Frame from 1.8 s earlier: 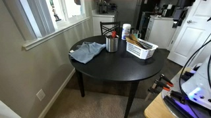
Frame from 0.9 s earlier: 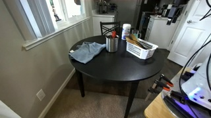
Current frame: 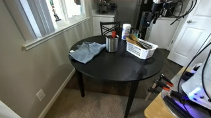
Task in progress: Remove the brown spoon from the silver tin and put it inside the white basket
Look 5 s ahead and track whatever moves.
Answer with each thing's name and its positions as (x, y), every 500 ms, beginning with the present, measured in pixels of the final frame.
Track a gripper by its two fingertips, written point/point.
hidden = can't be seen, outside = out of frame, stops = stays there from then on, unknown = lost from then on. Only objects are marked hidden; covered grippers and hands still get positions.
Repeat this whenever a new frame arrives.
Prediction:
gripper: (154, 24)/(148, 26) (147, 25)/(141, 28) (143, 25)/(138, 27) (142, 25)/(137, 27) (142, 25)/(137, 27) (138, 22)/(132, 24) (124, 26)/(119, 28) (116, 28)/(110, 31) (111, 30)/(106, 32) (109, 32)/(104, 35) (110, 34)/(105, 37)

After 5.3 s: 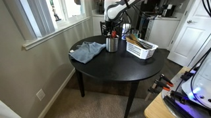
brown wooden spoon: (111, 42) (111, 42) (111, 41) (111, 38) (112, 33) (111, 27) (115, 19) (117, 21) (118, 22) (128, 25) (140, 26)
gripper: (111, 34)/(106, 38) (109, 36)/(107, 37) (109, 35)/(108, 37) (110, 29)/(109, 30) (111, 24)/(110, 25) (111, 17)/(111, 17) (118, 8)/(117, 8) (123, 7)/(123, 6) (123, 14)/(123, 13) (129, 18)/(129, 17) (140, 15)/(140, 15)

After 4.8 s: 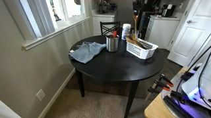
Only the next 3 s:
brown wooden spoon: (136, 25) (145, 27) (144, 32) (141, 38) (139, 43) stops
gripper: (136, 16)/(136, 16) (144, 18)/(143, 18) (142, 24)/(141, 24) (140, 29)/(140, 29) (141, 31)/(140, 32) (142, 30)/(139, 32) (142, 29)/(139, 31)

